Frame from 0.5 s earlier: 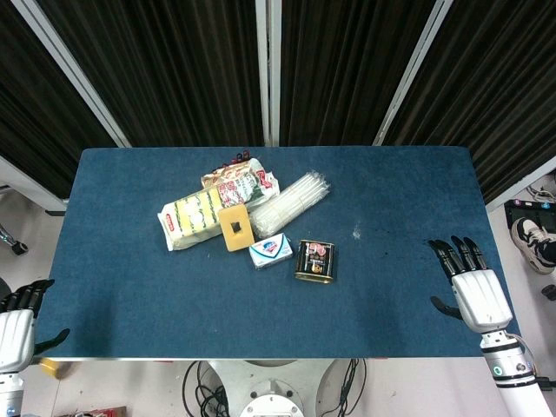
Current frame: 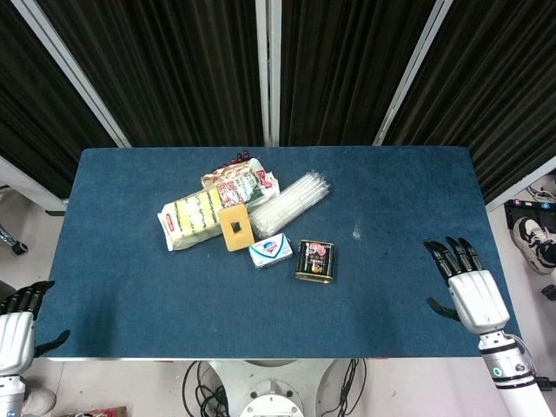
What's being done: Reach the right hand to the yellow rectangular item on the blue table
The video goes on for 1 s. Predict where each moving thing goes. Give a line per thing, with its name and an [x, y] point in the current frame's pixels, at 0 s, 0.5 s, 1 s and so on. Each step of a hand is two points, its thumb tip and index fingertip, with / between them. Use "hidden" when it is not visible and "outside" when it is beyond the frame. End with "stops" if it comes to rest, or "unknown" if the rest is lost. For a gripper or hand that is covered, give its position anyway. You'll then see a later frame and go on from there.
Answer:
left robot hand: [69, 331]/[54, 282] [65, 334]/[47, 286] [51, 339]/[27, 292]
right robot hand: [427, 299]/[425, 242] [315, 272]/[301, 238] [228, 249]/[217, 237]

